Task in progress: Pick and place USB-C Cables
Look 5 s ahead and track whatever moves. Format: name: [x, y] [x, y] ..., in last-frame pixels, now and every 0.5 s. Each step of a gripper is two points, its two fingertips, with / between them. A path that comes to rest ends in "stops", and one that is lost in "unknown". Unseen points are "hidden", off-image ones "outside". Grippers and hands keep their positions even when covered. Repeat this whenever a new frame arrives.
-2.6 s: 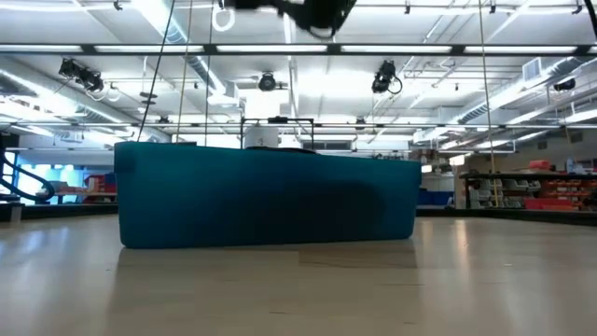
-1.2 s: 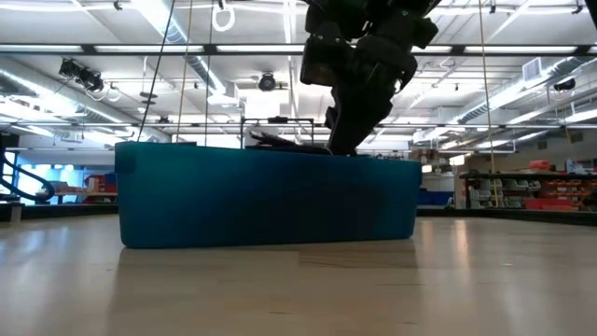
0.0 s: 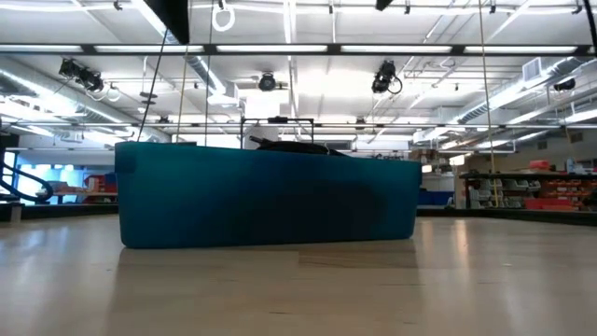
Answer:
blue plastic bin: [268, 196] [268, 196] [268, 196] [268, 196] [268, 196] [277, 196] [316, 198] [316, 198] [322, 198] stops
coiled black USB-C cable: [300, 154] [300, 154] [300, 154] [300, 154] [300, 154] [307, 156] [336, 162] stops
robot's left gripper: [186, 42]/[187, 42] [200, 100]/[200, 100] [187, 172]/[187, 172] [207, 157]/[215, 153] [190, 172]/[197, 171] [205, 196]/[207, 196] [256, 185]/[256, 185] [265, 182]/[265, 182] [268, 194]/[268, 195] [301, 128]/[303, 128] [232, 58]/[233, 58]
robot's right gripper: outside/[378, 13] outside outside outside outside outside outside outside outside outside outside

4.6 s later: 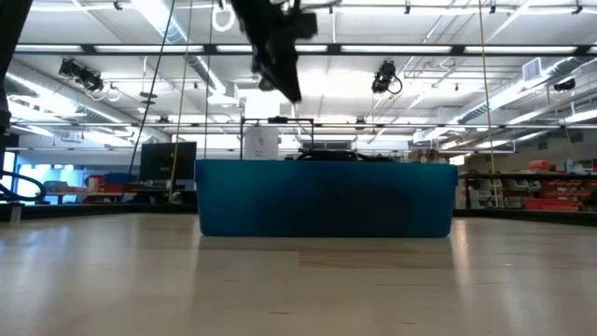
robot's left gripper: [298, 107]/[300, 106] [226, 52]/[226, 52] [123, 110]/[123, 110] [125, 179]/[125, 179] [160, 190]/[160, 190] [205, 182]/[205, 182] [199, 200]/[199, 200] [229, 202]/[229, 202] [228, 202]/[228, 202] [222, 203]/[222, 203] [190, 176]/[190, 176]
robot's right gripper: outside outside [487, 96]/[487, 96] [461, 156]/[461, 156] [442, 189]/[442, 189] [430, 179]/[430, 179] [428, 179]/[428, 179] [426, 182]/[426, 182] [422, 196]/[422, 196] [419, 193]/[419, 193] [421, 141]/[421, 141]

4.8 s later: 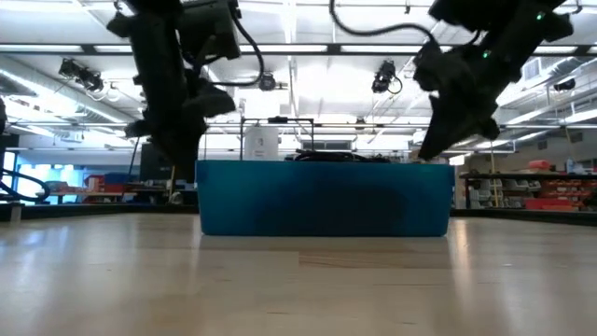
robot's left gripper: [194, 184]/[194, 184] [201, 170]/[201, 170] [240, 158]/[241, 158] [237, 161]/[237, 161] [235, 162]/[235, 162] [213, 158]/[213, 158] [192, 24]/[192, 24] outside outside [150, 34]/[150, 34] [167, 48]/[166, 46]
robot's right gripper: [420, 159]/[420, 159] [403, 131]/[403, 131] [367, 163]/[367, 163] [351, 190]/[351, 190] [349, 185]/[349, 185] [348, 53]/[348, 53] outside outside outside outside outside

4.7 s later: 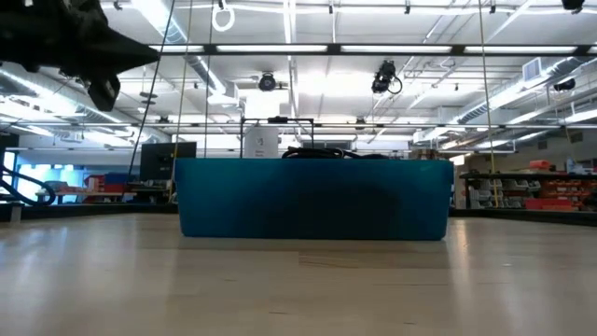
robot's left gripper: [157, 52]/[157, 52] [167, 54]/[166, 51] [174, 74]/[174, 73] [178, 71]/[178, 70] [179, 68]/[178, 66] [179, 68]/[178, 66] [178, 72]/[178, 71] [178, 74]/[178, 73] [178, 74]/[178, 72] [178, 72]/[178, 70] [175, 93]/[175, 92]
robot's right gripper: outside outside outside outside [500, 29]/[499, 31] outside outside outside [463, 27]/[463, 27] [466, 54]/[466, 54] [458, 91]/[458, 91]

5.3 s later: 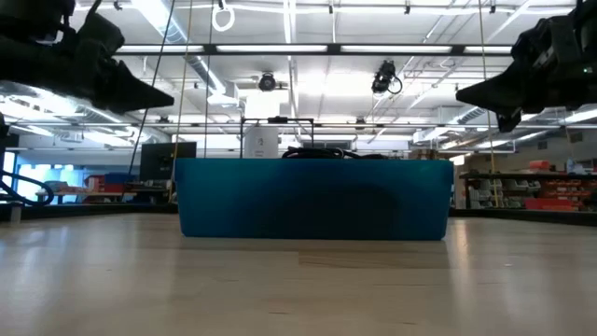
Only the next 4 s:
robot's left gripper: [173, 102]/[173, 101] [166, 94]/[164, 93] [159, 111]/[157, 110] stops
robot's right gripper: [456, 96]/[456, 96] [455, 109]/[455, 109] stops

